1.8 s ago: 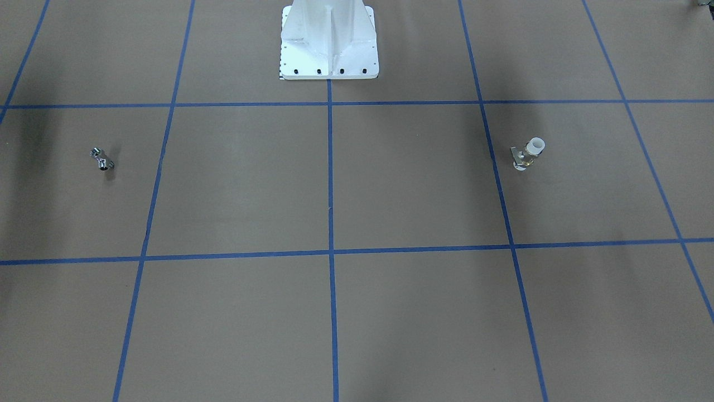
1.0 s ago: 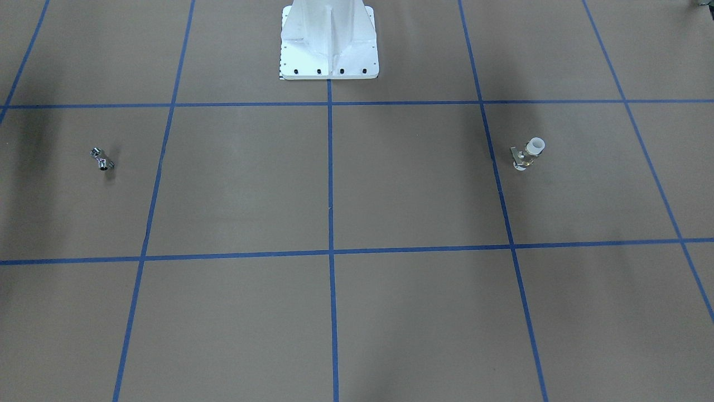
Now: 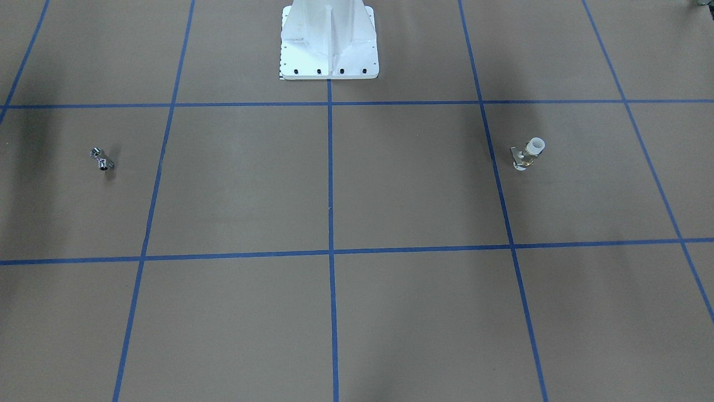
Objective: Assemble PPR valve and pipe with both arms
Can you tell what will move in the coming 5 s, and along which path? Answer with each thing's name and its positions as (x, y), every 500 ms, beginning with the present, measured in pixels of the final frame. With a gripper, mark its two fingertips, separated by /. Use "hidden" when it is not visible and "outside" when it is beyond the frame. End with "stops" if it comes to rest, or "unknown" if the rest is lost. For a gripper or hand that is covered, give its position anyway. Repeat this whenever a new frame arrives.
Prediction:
robot's left gripper: outside outside outside outside (713, 119)/(670, 114) (667, 129)/(626, 124) (588, 140)/(548, 139) (555, 142)/(516, 140) (556, 144)/(518, 143) (556, 146)/(518, 145) (547, 143)/(516, 142)

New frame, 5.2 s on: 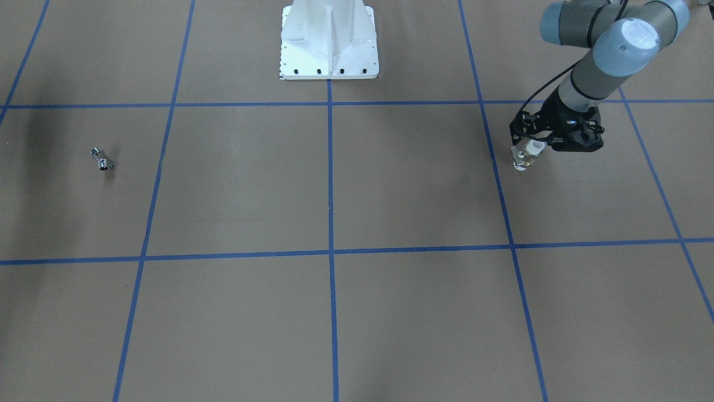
white and brass PPR valve: (528, 154) (528, 154) (527, 154) (526, 154) (506, 155) (464, 158) (422, 161) (390, 177) (362, 197) (334, 216) (327, 221)
robot's left gripper: (548, 143)/(516, 142) (548, 143)/(517, 142) (550, 144)/(518, 144) (544, 145)/(522, 144) (540, 144)/(526, 144) (519, 142)/(505, 142) (442, 147)/(427, 147) (370, 173)/(353, 175) (339, 200)/(323, 202) (336, 208)/(319, 211) (336, 211)/(320, 213)

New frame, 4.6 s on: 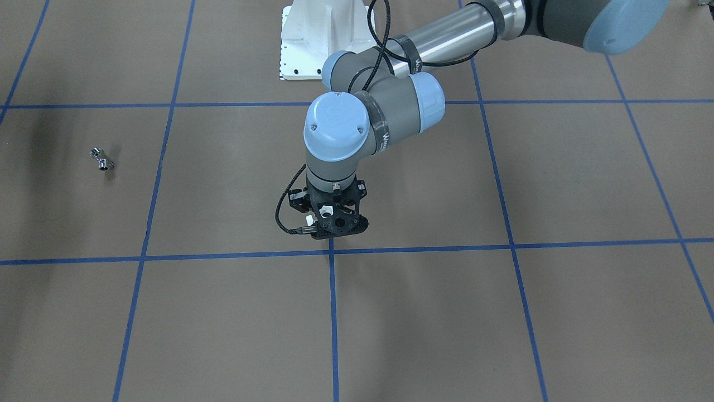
robot's left gripper: (336, 209)/(319, 211) (337, 211)/(321, 213) (339, 211)/(322, 214) (339, 210)/(323, 213) (341, 210)/(320, 212) (345, 208)/(316, 212) (366, 190)/(334, 193) (442, 169)/(411, 169) (493, 161)/(462, 159) (499, 162)/(467, 160) (499, 162)/(468, 161)
robot's right gripper: outside outside outside outside outside outside outside (57, 167)/(12, 171) (102, 145)/(60, 148) (117, 145)/(78, 148) (120, 153)/(86, 157)

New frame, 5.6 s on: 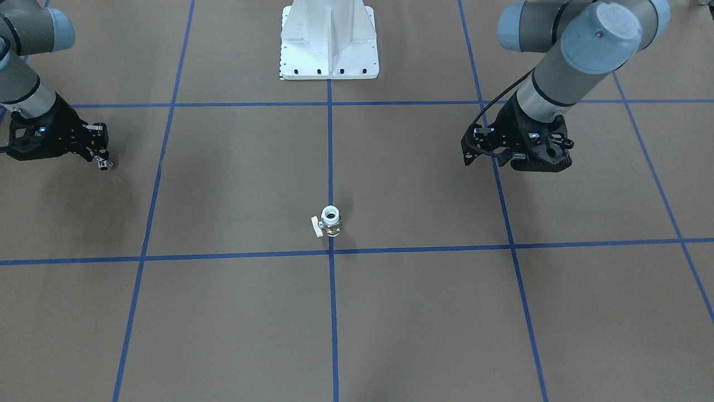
small chrome pipe fitting: (102, 159) (113, 163) (130, 169) (206, 184) (281, 199) (328, 208) stops
robot's left gripper: (499, 162)/(468, 161) (498, 162)/(467, 161) (503, 162)/(473, 160) (534, 167)/(503, 164) (540, 167)/(509, 165) stops
robot's right gripper: (117, 155)/(94, 157) (114, 153)/(103, 154) (139, 166)/(127, 166) (233, 199)/(220, 196) (315, 212)/(302, 209) (341, 207)/(328, 204) (340, 207)/(328, 204) stops

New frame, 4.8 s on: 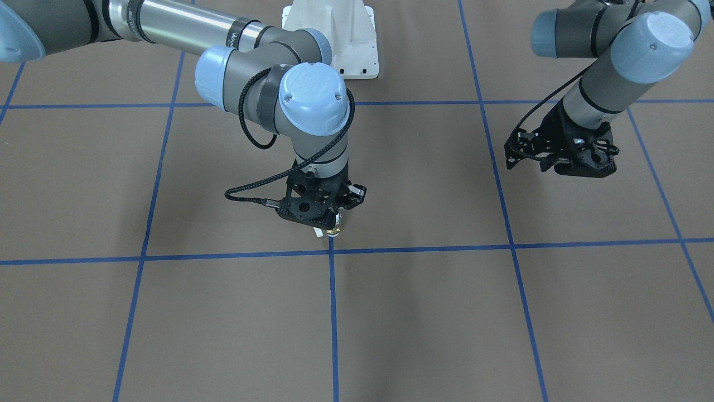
robot's left gripper: (541, 167)/(510, 165) (541, 167)/(509, 164) (541, 167)/(509, 164) (540, 167)/(509, 164) (539, 165)/(508, 162) (539, 164)/(508, 161) (539, 163)/(507, 160) (548, 161)/(516, 158) (621, 158)/(586, 152) outside/(677, 141) outside
robot's right gripper: (337, 210)/(325, 207) (336, 210)/(324, 207) (336, 211)/(324, 207) (336, 211)/(324, 208) (337, 211)/(323, 207) (342, 212)/(322, 207) (347, 207)/(322, 201) (287, 195)/(243, 187) (147, 204)/(98, 202) outside outside

